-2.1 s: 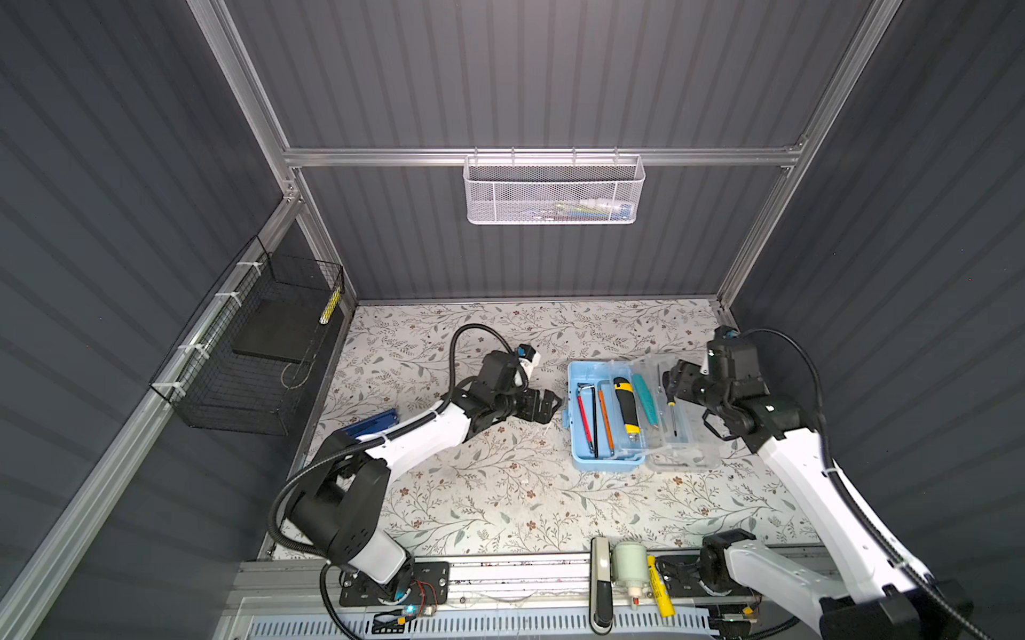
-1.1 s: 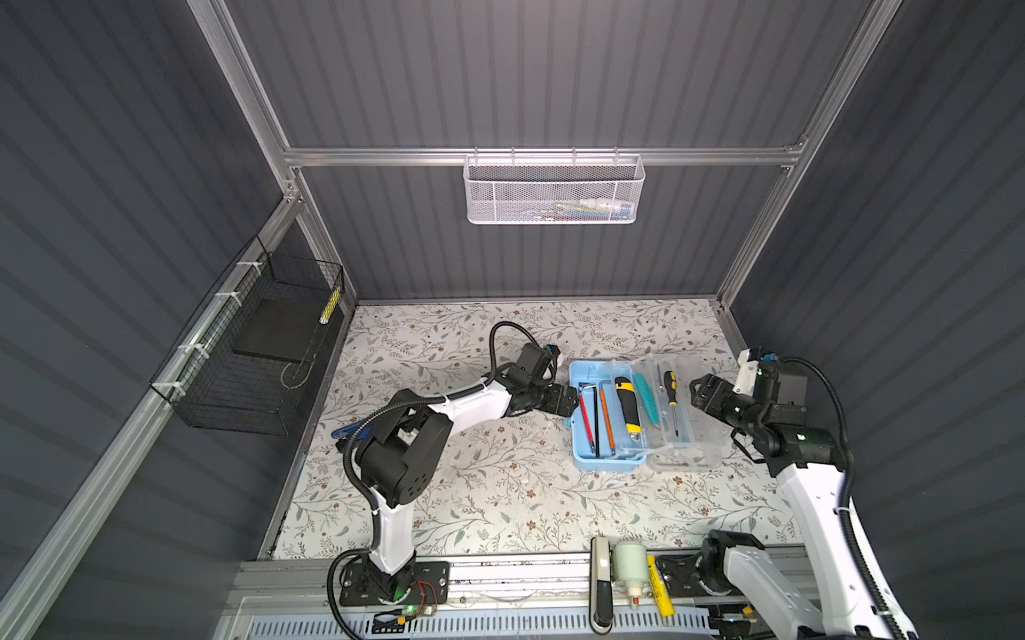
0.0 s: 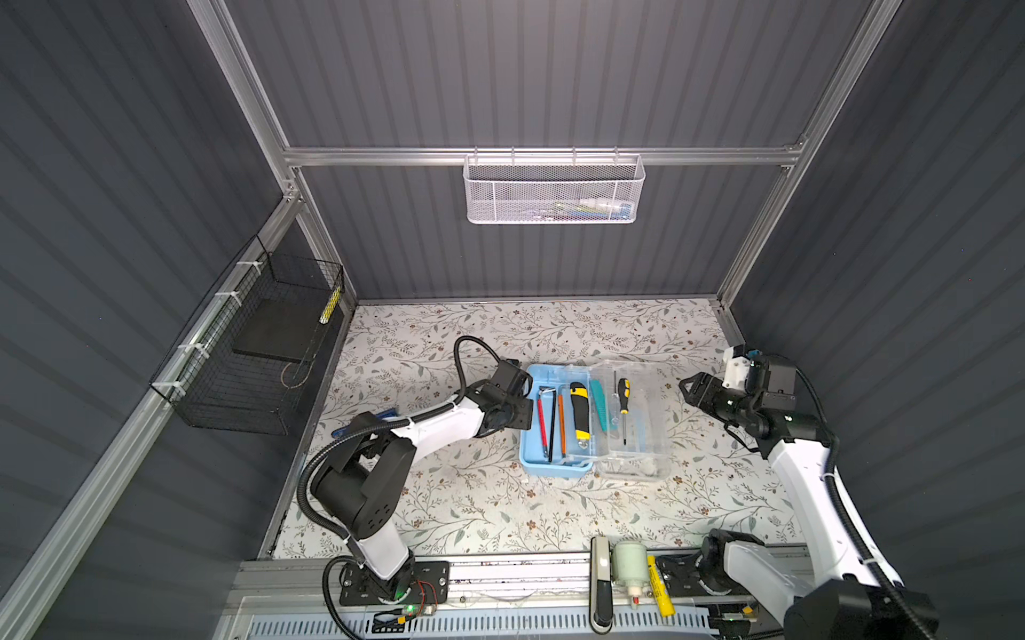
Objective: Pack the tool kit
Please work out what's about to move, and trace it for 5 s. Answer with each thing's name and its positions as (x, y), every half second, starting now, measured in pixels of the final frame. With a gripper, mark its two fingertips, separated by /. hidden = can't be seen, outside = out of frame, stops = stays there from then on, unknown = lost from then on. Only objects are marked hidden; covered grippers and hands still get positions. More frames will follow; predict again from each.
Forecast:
blue toolbox with clear lid: (594, 421) (580, 423) (577, 424) (577, 424) (577, 424) (577, 421) (577, 417) (569, 417) (562, 421) (546, 424) (546, 422)
robot's left gripper: (504, 410)/(528, 413) (477, 397)/(516, 400) (475, 393)/(478, 394) (496, 411)/(496, 411) (507, 410)/(508, 410) (509, 410)/(509, 410) (510, 411)/(510, 411) (514, 412)/(515, 412) (509, 406)/(510, 406) (493, 408)/(494, 408) (503, 425)/(504, 425)
robot's right gripper: (682, 384)/(703, 396) (675, 397)/(687, 408) (667, 417)/(671, 423) (649, 421)/(651, 423) (640, 417)/(641, 418) (643, 410)/(644, 411) (643, 395)/(644, 396) (602, 376)/(603, 377) (557, 366)/(558, 366) (522, 353)/(524, 353) (573, 368)/(590, 368)

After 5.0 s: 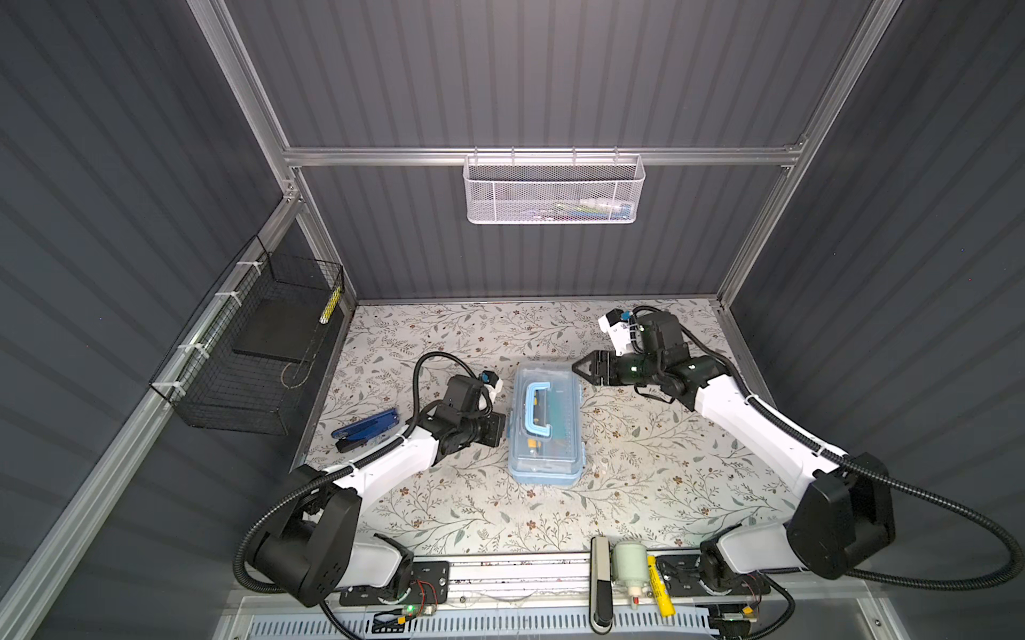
blue toolbox with clear lid: (546, 422) (554, 422) (558, 422) stops
robot's left gripper: (503, 425)/(504, 425) (516, 433)/(516, 433) (520, 440)/(521, 440) (530, 444)/(531, 445) (501, 433)/(535, 445) (482, 447)/(519, 459) (502, 442)/(537, 455) (504, 440)/(539, 452) (500, 441)/(536, 453) (498, 443)/(534, 454) (490, 446)/(524, 455)
robot's right gripper: (573, 368)/(590, 368) (571, 402)/(593, 400) (572, 385)/(591, 384) (562, 379)/(577, 378) (559, 377)/(574, 376) (560, 376)/(574, 376) (560, 375)/(573, 376) (559, 377)/(572, 378) (554, 380)/(571, 377) stops

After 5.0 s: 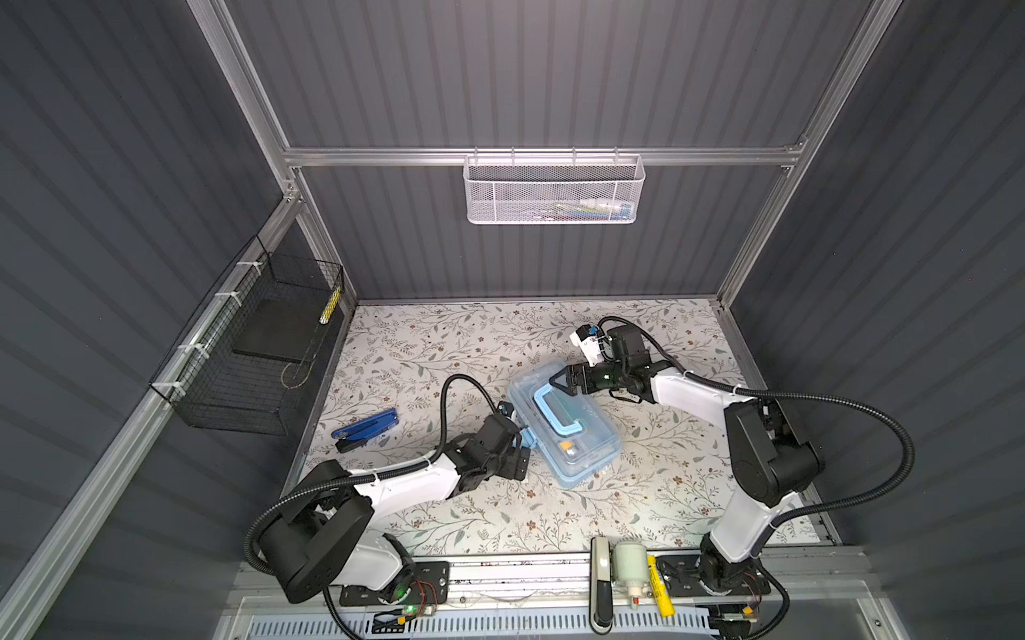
robot's left gripper: (490, 445)/(525, 455) (487, 443)/(511, 449) (490, 432)/(512, 436) (503, 427)/(515, 430) (505, 421)/(512, 422) (516, 418)/(522, 418) (514, 425)/(520, 425) (512, 427)/(522, 425) (514, 429)/(524, 427) stops

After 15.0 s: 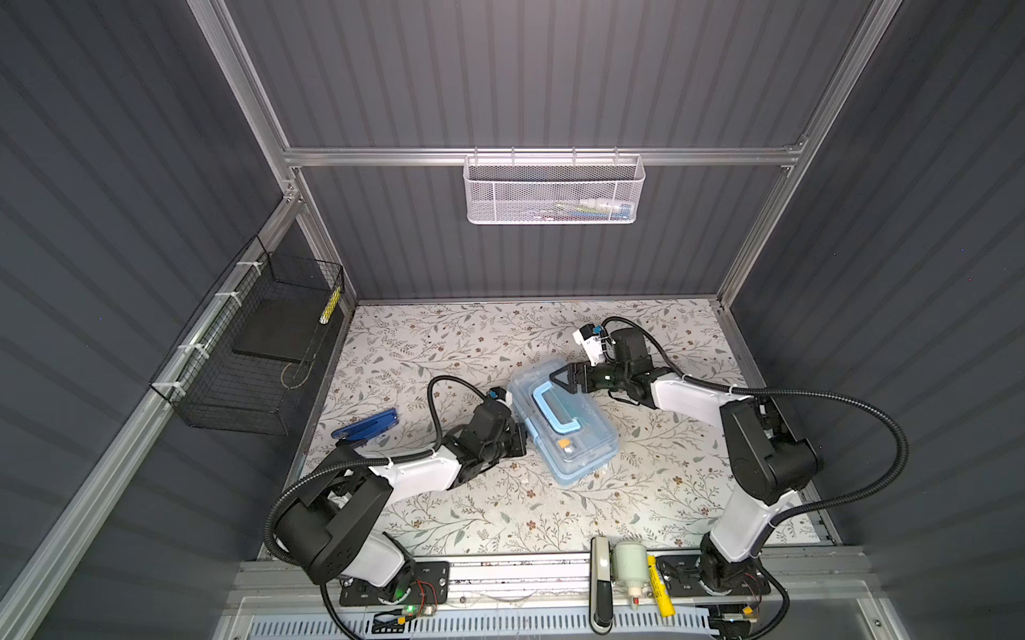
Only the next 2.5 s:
robot's left gripper: (527, 435)/(528, 435) (506, 413)/(506, 413) (380, 368)/(424, 359) (378, 393)/(417, 387) (399, 389)/(436, 387) (399, 386)/(436, 384)
robot's right gripper: (550, 379)/(567, 375) (554, 380)/(572, 378) (673, 336)/(711, 344) (690, 381)/(730, 394) (664, 383)/(702, 386) (660, 380)/(698, 381)

